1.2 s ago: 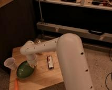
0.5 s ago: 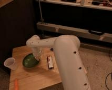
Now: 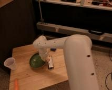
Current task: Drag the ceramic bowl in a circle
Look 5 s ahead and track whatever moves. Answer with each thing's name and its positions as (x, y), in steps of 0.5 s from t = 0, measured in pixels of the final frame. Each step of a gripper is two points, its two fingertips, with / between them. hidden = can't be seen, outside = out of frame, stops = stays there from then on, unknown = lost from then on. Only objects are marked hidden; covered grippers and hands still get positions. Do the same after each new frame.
green ceramic bowl: (38, 61) (35, 68) (33, 76) (24, 78) (26, 71) (31, 63) (36, 63) (35, 71) (28, 78) (25, 77) (30, 71)
orange carrot: (16, 85) (16, 85) (16, 85) (16, 85) (17, 85) (19, 84) (20, 84) (20, 84) (17, 84) (15, 85) (17, 84)
robot's right gripper: (46, 61)/(44, 61) (48, 68)/(45, 68) (45, 76)/(42, 76) (35, 76)/(32, 76) (34, 70)/(31, 71) (40, 62)/(37, 62) (46, 63)/(44, 62) (46, 71)/(43, 71) (39, 77)/(36, 77) (32, 75)/(29, 76) (37, 67)/(34, 68)

